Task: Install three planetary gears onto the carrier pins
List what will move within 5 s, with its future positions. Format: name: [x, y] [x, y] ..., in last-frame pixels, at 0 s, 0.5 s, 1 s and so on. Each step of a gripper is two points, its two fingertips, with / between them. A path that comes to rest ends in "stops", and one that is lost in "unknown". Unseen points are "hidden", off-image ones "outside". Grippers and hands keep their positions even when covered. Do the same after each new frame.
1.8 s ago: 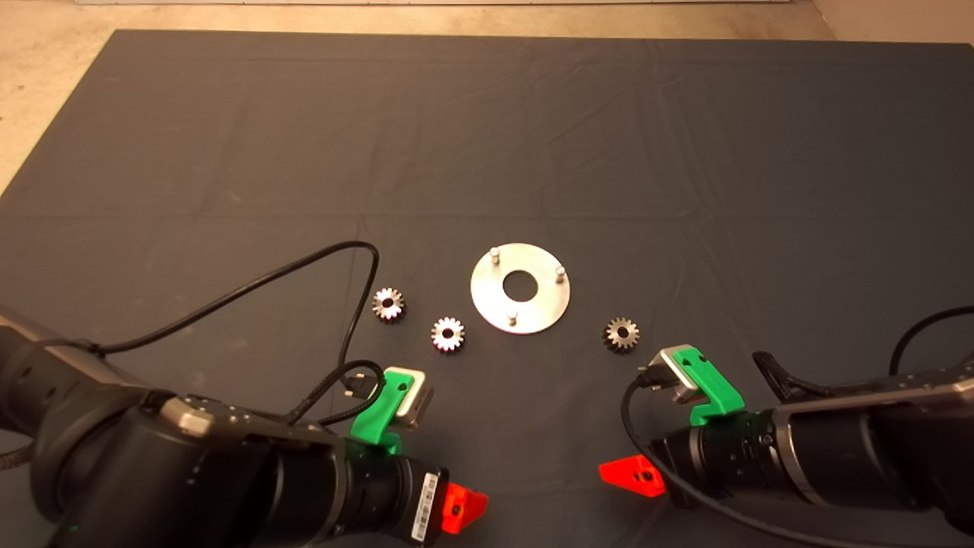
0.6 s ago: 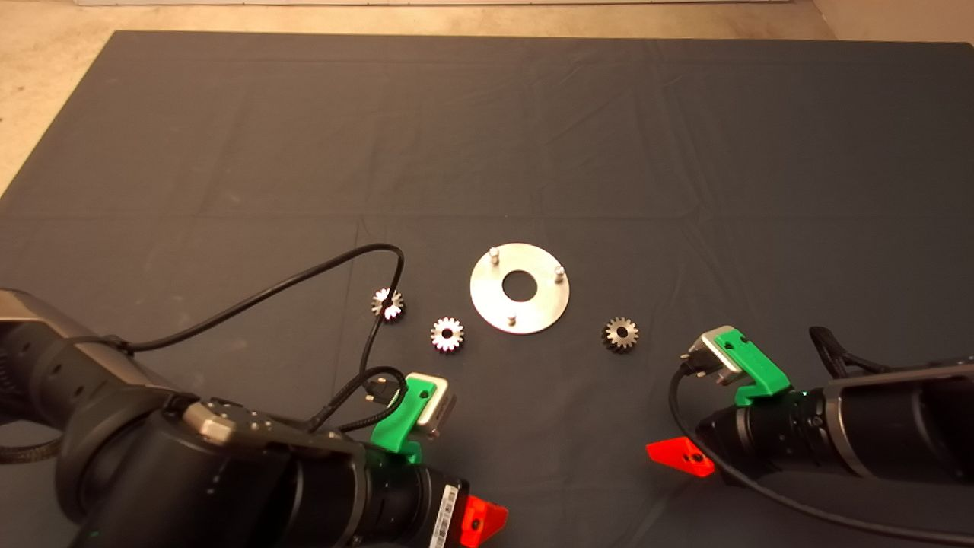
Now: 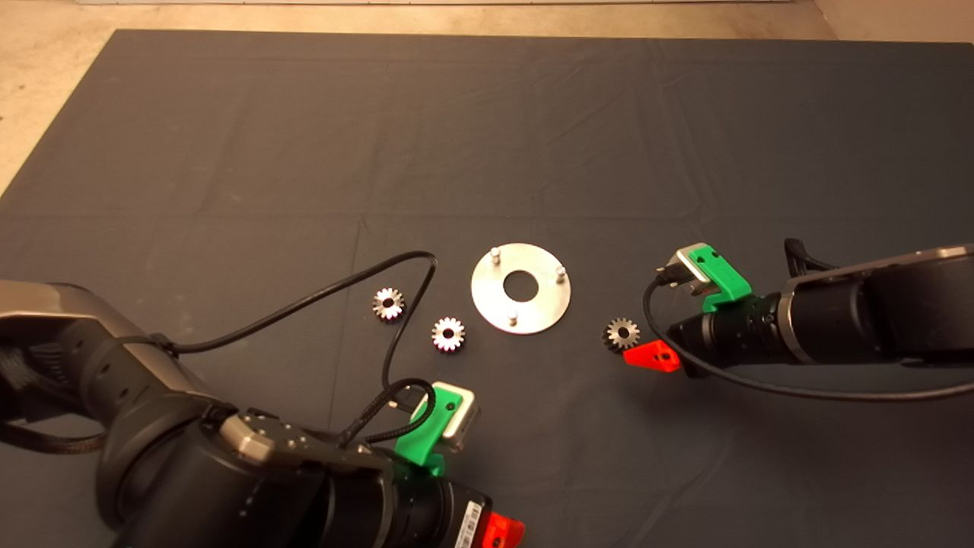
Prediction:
robot's right gripper: [632, 357]/[688, 334] [629, 361]/[683, 336] [610, 352]/[661, 322] [619, 357]/[670, 324] [614, 370]/[662, 335] [596, 364]/[643, 328] [598, 362]/[641, 329] [607, 354]/[644, 325] [609, 352]/[640, 327] [610, 352]/[635, 330] [612, 353]/[633, 335]

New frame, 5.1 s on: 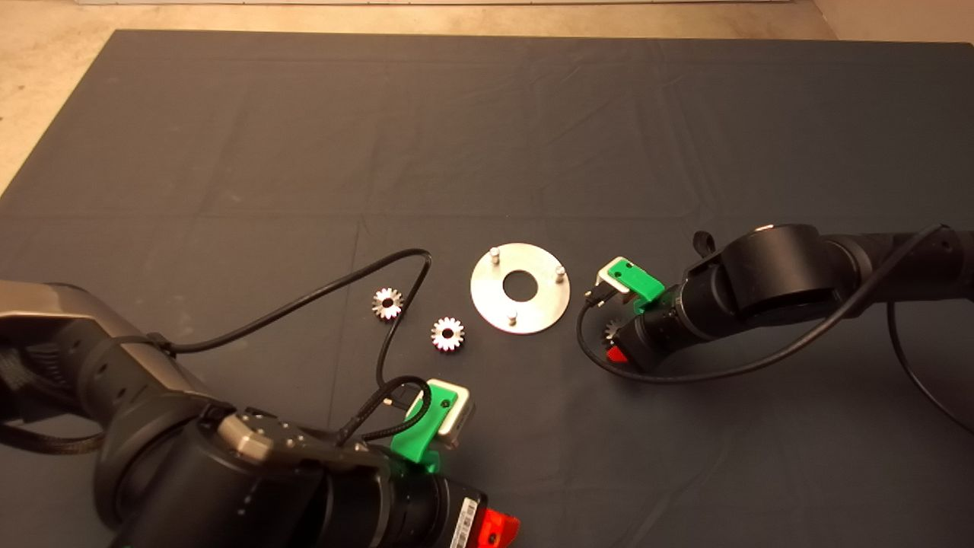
small steel gear: [622, 333] [618, 338] [618, 338] [619, 334] [619, 329] [617, 313] [590, 290] [566, 281] [568, 272] stops
robot's right gripper: [613, 352]/[633, 335] [616, 350]/[631, 337] [617, 349]/[630, 338] [618, 349]/[630, 338] [620, 350]/[632, 340] [624, 323]/[636, 312] [592, 304]/[604, 293] [565, 292]/[576, 282] [569, 282]/[581, 272] [567, 277]/[579, 267] [563, 276]/[574, 266]

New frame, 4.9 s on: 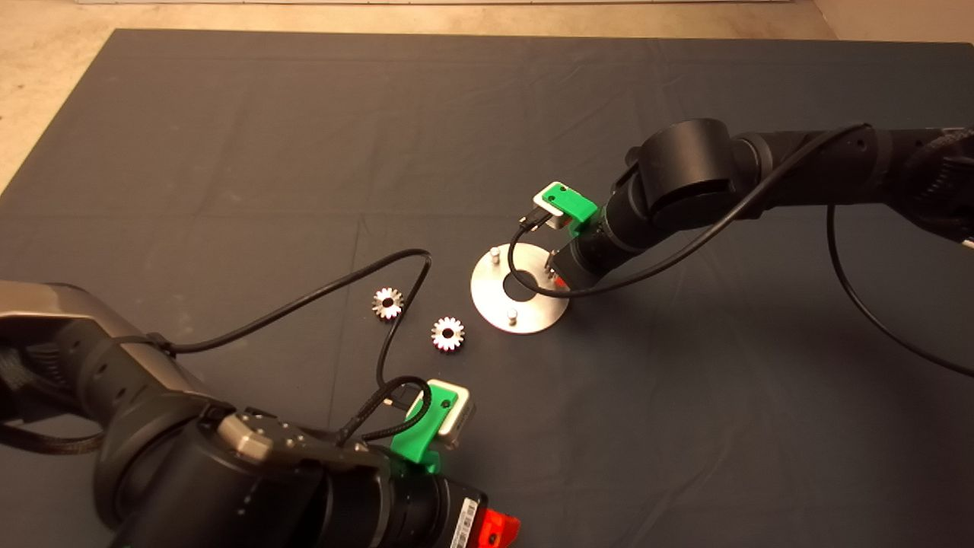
robot's right gripper: [562, 277]/[574, 267] [564, 274]/[576, 264] [566, 272]/[578, 262] [567, 280]/[578, 271] [567, 278]/[578, 269] [561, 279]/[573, 270] [561, 279]/[572, 270] [562, 281]/[573, 272] [560, 283]/[574, 271] [557, 288]/[578, 271] [584, 324]/[608, 299]

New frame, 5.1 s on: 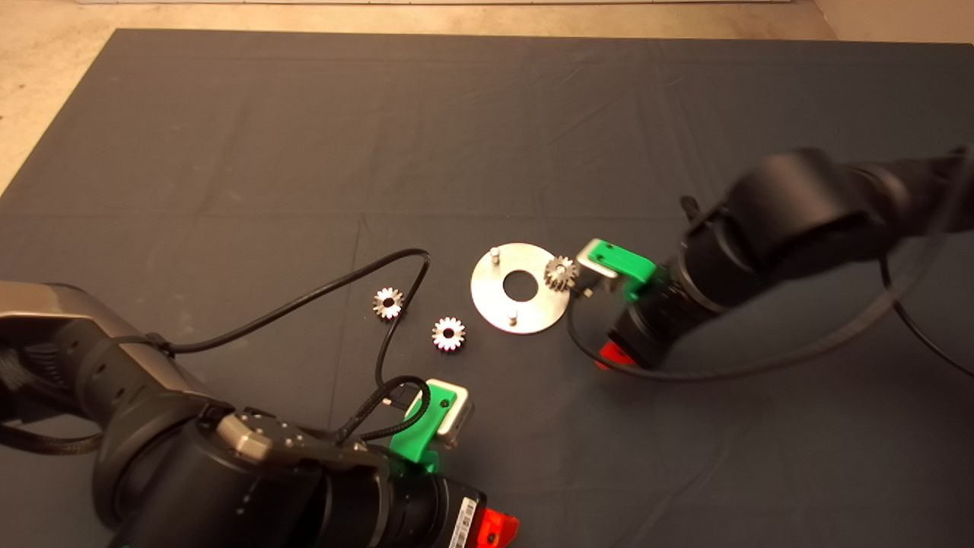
robot's left gripper: [422, 487]/[505, 523] [423, 486]/[506, 523] [409, 459]/[487, 511] [333, 413]/[393, 475] [291, 363]/[344, 420] [342, 324]/[390, 373] [354, 313]/[401, 360] [361, 304]/[407, 349] [365, 292]/[411, 335] [372, 284]/[418, 328] [375, 295]/[420, 337]
robot's right gripper: [598, 353]/[622, 326] [683, 437]/[715, 410] [690, 397]/[727, 378] [680, 411]/[719, 395] [651, 423]/[689, 406] stops

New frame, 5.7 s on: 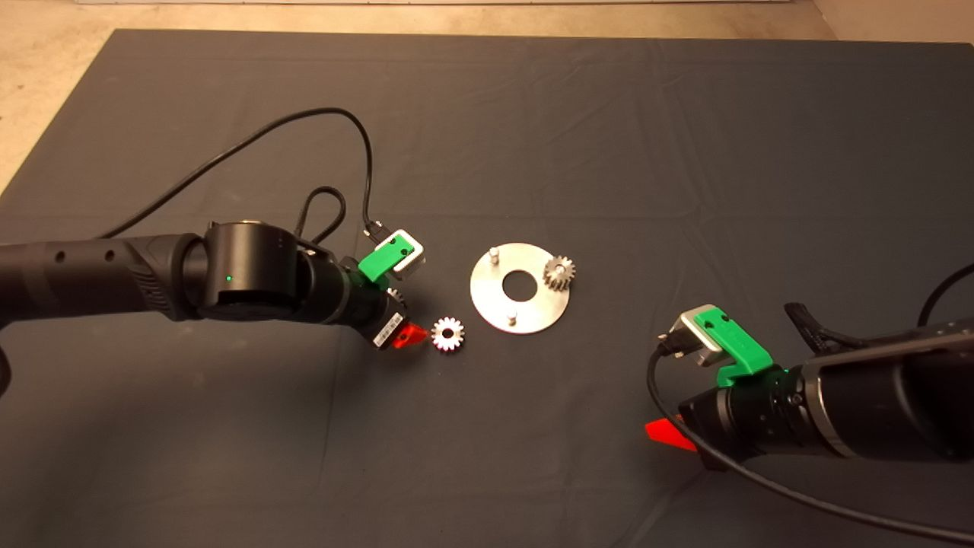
robot's left gripper: [379, 292]/[420, 330] [381, 299]/[418, 334] [387, 299]/[420, 331] [389, 299]/[418, 327] [389, 302]/[414, 325] [389, 303]/[411, 325] [396, 307]/[413, 324] [397, 312]/[413, 329] [398, 313]/[413, 329] [400, 316]/[413, 331] [392, 321]/[404, 333]
robot's right gripper: [652, 425]/[690, 409] [652, 425]/[691, 408] [653, 425]/[691, 408] [656, 424]/[694, 407] [660, 423]/[698, 407] [670, 418]/[709, 405] [679, 415]/[719, 403] [693, 411]/[733, 399] [701, 409]/[742, 398] [716, 406]/[757, 396] [740, 402]/[783, 393]

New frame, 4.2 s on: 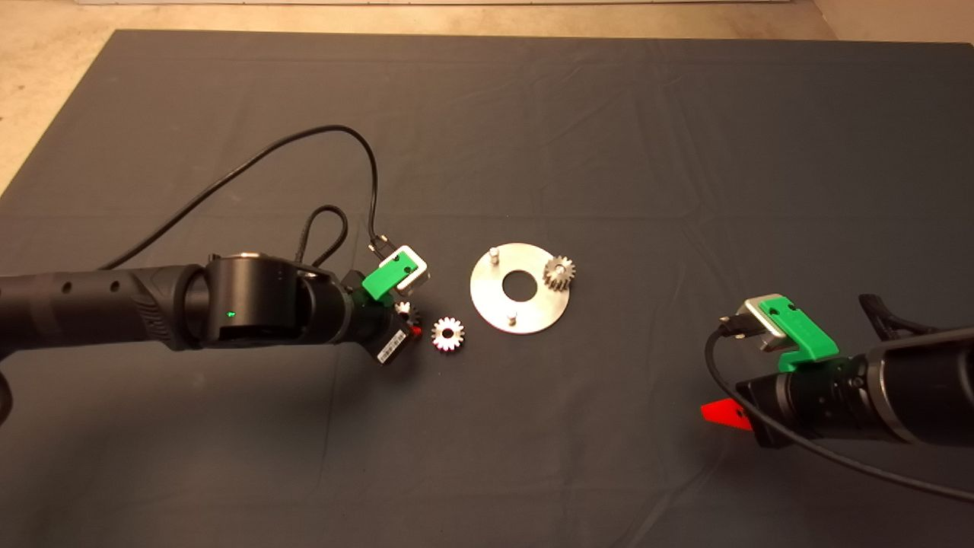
small steel gear: [402, 318] [397, 321] [393, 323] [395, 313] [401, 294] [407, 275] [414, 251] [438, 249] [458, 247] [469, 241] [481, 234]
robot's left gripper: [399, 314]/[414, 329] [400, 320]/[412, 334] [389, 321]/[400, 333] [387, 319]/[396, 330] [376, 298]/[385, 309] [405, 271]/[413, 281] [412, 249]/[419, 258] [434, 244]/[441, 254] [455, 242]/[462, 252] [473, 239]/[480, 248] [476, 230]/[483, 240]
robot's right gripper: [707, 407]/[749, 397] [725, 403]/[767, 394] [742, 403]/[784, 393] [743, 404]/[786, 394] [743, 404]/[786, 395] [744, 404]/[786, 394] [751, 404]/[794, 395] stops

